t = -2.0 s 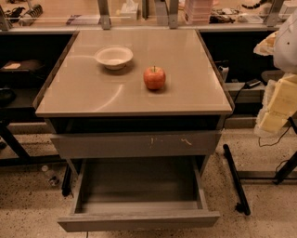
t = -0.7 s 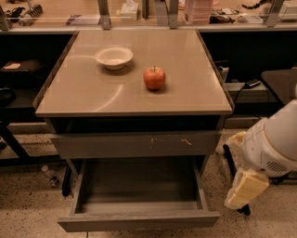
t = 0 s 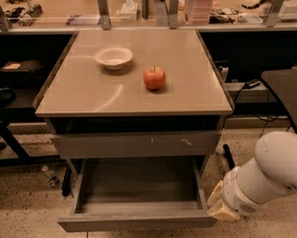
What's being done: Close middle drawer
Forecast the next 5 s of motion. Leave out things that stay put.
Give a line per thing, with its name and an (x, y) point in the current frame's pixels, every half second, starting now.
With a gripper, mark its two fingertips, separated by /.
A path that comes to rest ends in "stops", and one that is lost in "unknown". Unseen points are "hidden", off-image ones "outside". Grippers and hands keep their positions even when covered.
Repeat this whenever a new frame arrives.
gray wooden drawer: (139, 193) (139, 193) (139, 193) (139, 193) (139, 193) (139, 193) (139, 192) (139, 190) (139, 190) (139, 186) (139, 176)
robot gripper: (208, 204)/(209, 212) (207, 208)/(208, 211) (204, 212)/(205, 215) (199, 217)/(200, 220) (194, 220)/(195, 223) (189, 223)/(190, 226) (184, 225)/(185, 228) (184, 225)/(185, 228) (184, 225)/(185, 228) (185, 215)/(187, 236) (187, 203)/(185, 236)

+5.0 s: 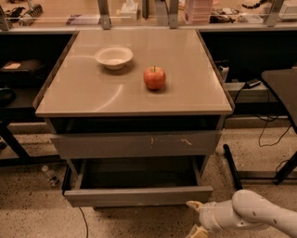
gray wooden drawer: (139, 176) (139, 171) (139, 166) (139, 162) (139, 162) (139, 162) (139, 162) (139, 166) (139, 168) stops
robot gripper: (187, 203)/(185, 236) (173, 189)/(172, 202) (171, 179)/(170, 190) (172, 173)/(171, 195) (174, 170)/(172, 201) (176, 166)/(173, 203) (177, 163)/(173, 200) (174, 170)/(172, 193) (175, 165)/(173, 195) (177, 161)/(174, 198) (177, 170)/(175, 193)

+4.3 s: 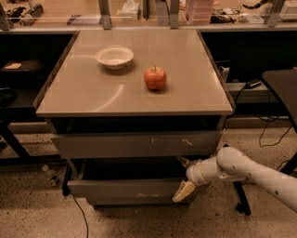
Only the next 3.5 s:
robot gripper: (177, 158)/(174, 200) (177, 167)/(175, 195) (177, 176)/(176, 189) (178, 186)/(179, 189) (179, 195)/(179, 198) (173, 195)/(173, 198) (171, 194)/(171, 198) (171, 191)/(170, 202)

